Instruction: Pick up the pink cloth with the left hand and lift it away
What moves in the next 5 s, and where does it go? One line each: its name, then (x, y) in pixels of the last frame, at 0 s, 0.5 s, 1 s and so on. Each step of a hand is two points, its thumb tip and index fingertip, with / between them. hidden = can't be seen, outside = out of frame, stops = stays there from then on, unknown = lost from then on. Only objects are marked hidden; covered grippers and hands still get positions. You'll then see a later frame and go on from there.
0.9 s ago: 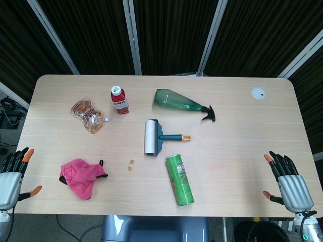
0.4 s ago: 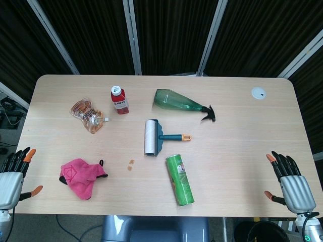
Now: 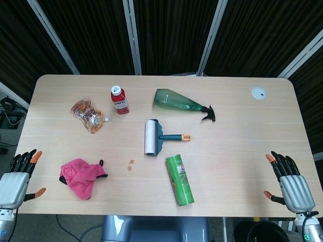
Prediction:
pink cloth: (82, 177) (82, 177) (82, 177) (86, 178) (107, 165) (135, 173) (140, 170) (130, 160) (115, 155) (129, 162) (134, 164)
left robot hand: (45, 189)/(41, 152) (60, 187)/(64, 155) (77, 188)/(79, 162) (80, 184)/(83, 168) (99, 170)/(103, 155) (127, 177)/(132, 162) (132, 173)/(136, 160) (123, 162)/(126, 149) (106, 158)/(110, 145) (121, 165)/(125, 152) (127, 166)/(130, 154)

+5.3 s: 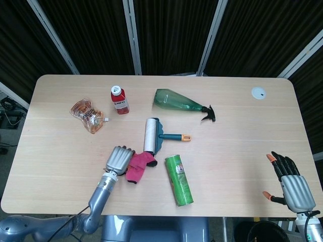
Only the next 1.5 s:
pink cloth: (138, 165) (104, 146) (83, 143) (76, 148)
left robot hand: (130, 167)/(133, 155) (96, 150)/(99, 136) (75, 148)/(75, 132) (65, 151)/(62, 127)

